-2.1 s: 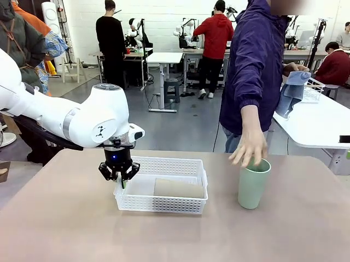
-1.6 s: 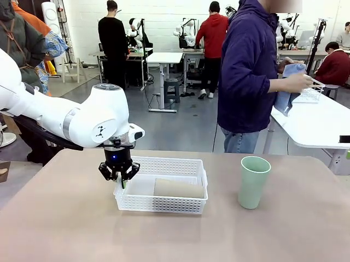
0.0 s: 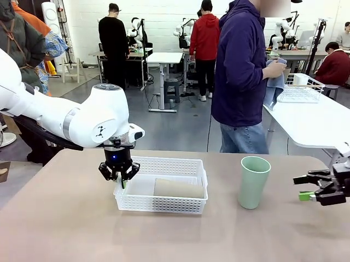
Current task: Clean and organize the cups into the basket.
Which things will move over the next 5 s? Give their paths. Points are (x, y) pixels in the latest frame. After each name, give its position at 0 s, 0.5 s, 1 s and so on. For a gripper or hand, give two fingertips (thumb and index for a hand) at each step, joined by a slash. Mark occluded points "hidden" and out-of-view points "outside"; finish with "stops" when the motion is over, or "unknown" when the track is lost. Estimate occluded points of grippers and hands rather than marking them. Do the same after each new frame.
green cup: (254, 182) (254, 182) (254, 182) (254, 182) (254, 182) (254, 182) (254, 182) (252, 179) (248, 167) (244, 156) (240, 145)
blue cloth: (275, 83) (277, 83) (283, 86) (288, 87) (290, 86) (291, 85) (292, 88) (296, 82) (297, 84) stops
hand on the left: (278, 61)/(287, 65) (281, 62)/(290, 66) (291, 64)/(301, 70) (298, 63)/(310, 71) (298, 64)/(307, 75) (297, 67)/(302, 76) (301, 65)/(306, 68) (301, 62)/(304, 67) (302, 64)/(304, 69) (302, 65)/(305, 71) (303, 62)/(306, 67)
hand on the right: (275, 59)/(281, 62) (276, 59)/(283, 61) (283, 62)/(290, 64) (289, 62)/(296, 65) (291, 63)/(299, 64) (293, 64)/(301, 64) (296, 64)/(304, 65) (293, 66)/(301, 68) (296, 65)/(304, 66) (300, 63)/(308, 64) outside
robot's right gripper: (295, 182)/(300, 196) (277, 187)/(283, 203) (272, 182)/(279, 199) (272, 182)/(279, 199) (260, 186)/(267, 202) (256, 185)/(263, 201) (246, 186)/(253, 202) (241, 185)/(248, 199) (240, 185)/(246, 198) (234, 164)/(238, 175) (228, 142)/(228, 151)

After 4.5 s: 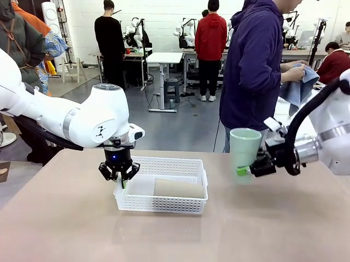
green cup: (244, 156) (240, 145) (235, 134) (225, 139) (206, 144) (192, 149) (189, 153) (182, 157) (179, 161) (178, 165) (177, 169)
blue cloth: (299, 86) (298, 85) (298, 85) hidden hidden (301, 88) (300, 90) (298, 89) (295, 86) (293, 81) (293, 77)
hand on the left: (302, 65)/(305, 71) (303, 62)/(306, 67) (304, 60)/(307, 64) outside outside outside outside outside outside outside outside
robot's right gripper: (234, 164)/(238, 175) (228, 142)/(228, 151) (228, 142)/(228, 151) (228, 145)/(227, 157) (205, 151)/(205, 163) (197, 154)/(198, 166) (196, 158)/(198, 168) (189, 161)/(190, 172) (185, 166)/(186, 176) (181, 168)/(183, 179) (182, 174)/(184, 185)

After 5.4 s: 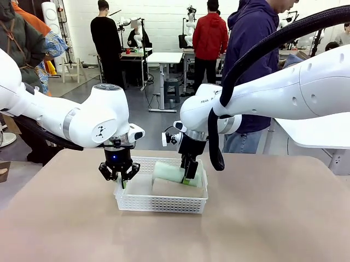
brown cup: (299, 62) hidden hidden hidden (290, 65) (291, 72) (291, 75) (286, 113) (267, 160) (261, 175) (258, 181)
blue cloth: (291, 76) hidden hidden hidden (298, 96) (293, 93) (293, 92) (294, 90) (292, 91) (290, 92) (287, 92)
hand on the left: outside (298, 61)/(305, 63) outside outside (310, 64)/(317, 69) (302, 57)/(316, 63) (305, 60)/(315, 65) (299, 99)/(302, 107) (277, 135)/(276, 146) (269, 150)/(268, 161) (282, 120)/(285, 129)
hand on the right: outside outside outside outside (290, 71)/(298, 74) (294, 71)/(301, 75) (297, 67)/(304, 72) (297, 66)/(304, 71) (297, 66)/(303, 72) (294, 66)/(300, 72) (292, 65)/(297, 71)
robot's right gripper: (182, 173)/(184, 185) (182, 171)/(184, 183) (184, 149)/(186, 163) (219, 134)/(223, 151) (275, 130)/(284, 147) (301, 145)/(312, 164) (323, 148)/(333, 166) (324, 147)/(333, 165) (324, 147)/(333, 165) (324, 147)/(333, 165) (323, 151)/(331, 168)

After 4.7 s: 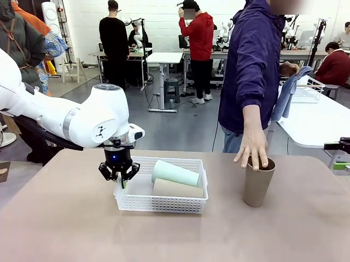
blue cloth: (289, 92) (286, 91) (282, 89) (275, 86) (274, 84) (277, 83) (281, 84) (286, 86) (291, 89) (294, 92) (292, 88)
hand on the left: (266, 156)/(265, 166) (292, 97)/(298, 103) (294, 67)/(303, 70) (284, 64)/(292, 63) (282, 61)/(291, 62) (286, 60)/(295, 61) (292, 60)/(302, 60) (299, 61)/(308, 62) (302, 61)/(311, 62) (304, 63)/(313, 64) (312, 71)/(316, 73)
hand on the right: (293, 66)/(299, 72) (292, 65)/(297, 70) (286, 63)/(292, 65) (278, 62)/(284, 61) (276, 60)/(283, 59) (279, 59)/(286, 59) (284, 59)/(291, 59) (289, 61)/(297, 61) (292, 60)/(299, 59) (296, 58)/(303, 56) (301, 56)/(306, 53)
robot's right gripper: (324, 147)/(333, 165) (315, 163)/(322, 179) (283, 179)/(289, 192) (274, 182)/(281, 196) (266, 181)/(275, 197) (261, 181)/(270, 198) (254, 183)/(264, 199) (250, 182)/(260, 198) (247, 179)/(258, 195) (246, 185)/(249, 190) (246, 183)/(251, 191)

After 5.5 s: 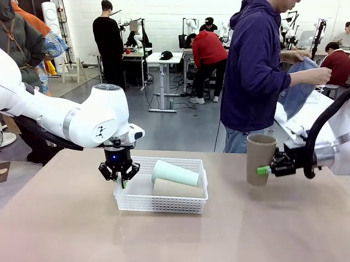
brown cup: (260, 159) (259, 133) (258, 133) (243, 138) (218, 145) (193, 152) (185, 157) (183, 163) (180, 168) (181, 171) (180, 171)
blue cloth: (297, 87) (328, 79) (313, 99) (308, 109) (312, 114) (315, 119) (316, 120) stops
hand on the left: (326, 69)/(331, 71) (346, 64)/(349, 66) (317, 88)/(322, 92) (306, 101)/(311, 106) (307, 106)/(310, 112) (307, 110)/(309, 117) (309, 111)/(310, 118) (311, 111)/(313, 117) (313, 111)/(316, 116) (265, 140)/(260, 146) (268, 136)/(264, 142)
hand on the right: (304, 59)/(311, 55) (320, 59)/(327, 55) (298, 78)/(304, 79) outside outside outside outside outside outside outside outside
robot's right gripper: (251, 158)/(257, 168) (250, 136)/(255, 144) (249, 137)/(255, 145) (247, 139)/(253, 148) (210, 144)/(214, 153) (191, 157)/(193, 164) (185, 164)/(186, 172) (183, 171)/(185, 179) (183, 169)/(184, 178) (183, 169)/(184, 178) (189, 154)/(192, 163)

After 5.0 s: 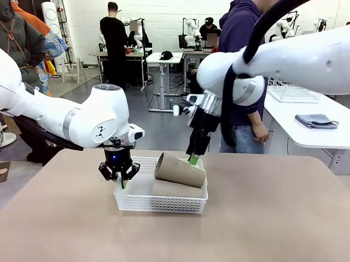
green cup: (177, 174) (177, 174) (177, 174) (177, 174) (177, 174) (177, 174) (177, 174) (177, 174) (177, 174) (165, 172) (152, 169)
brown cup: (180, 171) (180, 171) (180, 171) (180, 171) (180, 171) (180, 171) (180, 171) (180, 171) (180, 171) (167, 169) (154, 166)
beige cup: (177, 192) (177, 192) (177, 192) (177, 192) (177, 192) (177, 192) (177, 192) (177, 192) (177, 192) (163, 189) (150, 187)
white plastic basket: (161, 186) (161, 186) (161, 186) (161, 186) (161, 186) (161, 186) (161, 186) (161, 186) (161, 186) (147, 182) (133, 179)
hand on the left: (268, 136)/(264, 142) (263, 136)/(259, 143) (268, 142)/(263, 148) (275, 144)/(270, 150) (275, 144)/(270, 151) (274, 145)/(269, 151) (273, 145)/(268, 151) (270, 145)/(264, 152) (267, 146)/(262, 152) (270, 145)/(264, 151) (273, 144)/(267, 151)
robot's left gripper: (123, 187)/(122, 187) (123, 187)/(122, 187) (123, 187)/(122, 187) (123, 187)/(122, 187) (123, 187)/(122, 187) (123, 187)/(122, 187) (123, 187)/(122, 187) (123, 187)/(122, 187) (123, 187)/(122, 187) (116, 185)/(115, 184) (96, 176)/(94, 176)
robot's right gripper: (189, 154)/(192, 163) (227, 135)/(237, 149) (278, 143)/(295, 161) (284, 148)/(296, 164) (283, 148)/(295, 164) (284, 148)/(295, 164) (284, 148)/(295, 164) (284, 148)/(295, 164) (284, 148)/(295, 164) (310, 149)/(325, 152) outside

